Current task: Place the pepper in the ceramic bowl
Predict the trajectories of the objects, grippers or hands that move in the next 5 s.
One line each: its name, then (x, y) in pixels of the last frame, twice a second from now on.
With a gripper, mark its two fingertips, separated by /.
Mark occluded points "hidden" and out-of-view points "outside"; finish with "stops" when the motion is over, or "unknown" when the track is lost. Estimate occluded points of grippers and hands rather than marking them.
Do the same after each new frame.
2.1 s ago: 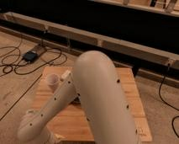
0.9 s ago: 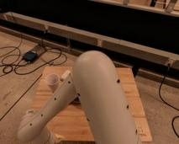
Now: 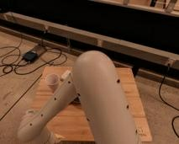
red chili pepper: hidden hidden (61, 105) (61, 104) (60, 102) (58, 97) (57, 95) (57, 95) (57, 95) (56, 94) (54, 91)
robot's right gripper: outside (64, 137)/outside (65, 122)/outside (64, 111)/(59, 132) (63, 104)/(60, 123) (62, 98)/(61, 116) (61, 95)/(62, 112) (62, 95)/(62, 112) (62, 95)/(62, 112) (60, 94)/(61, 111) (54, 91)/(56, 109)

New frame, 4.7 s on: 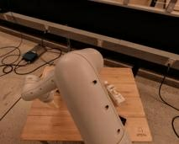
red chili pepper: (55, 94) (54, 90) (57, 90) (58, 90) (59, 90) (60, 90) (59, 89) (57, 87) (60, 85) (71, 85) (79, 86)
robot's right gripper: (57, 93)/(59, 111) (54, 89)/(56, 107) (58, 84)/(60, 102) (63, 83)/(64, 100) (65, 83)/(65, 99) (65, 88)/(64, 96) (63, 92)/(63, 93) (57, 93)/(57, 94) (65, 87)/(65, 88) (77, 84)/(77, 89) (84, 81)/(82, 96)

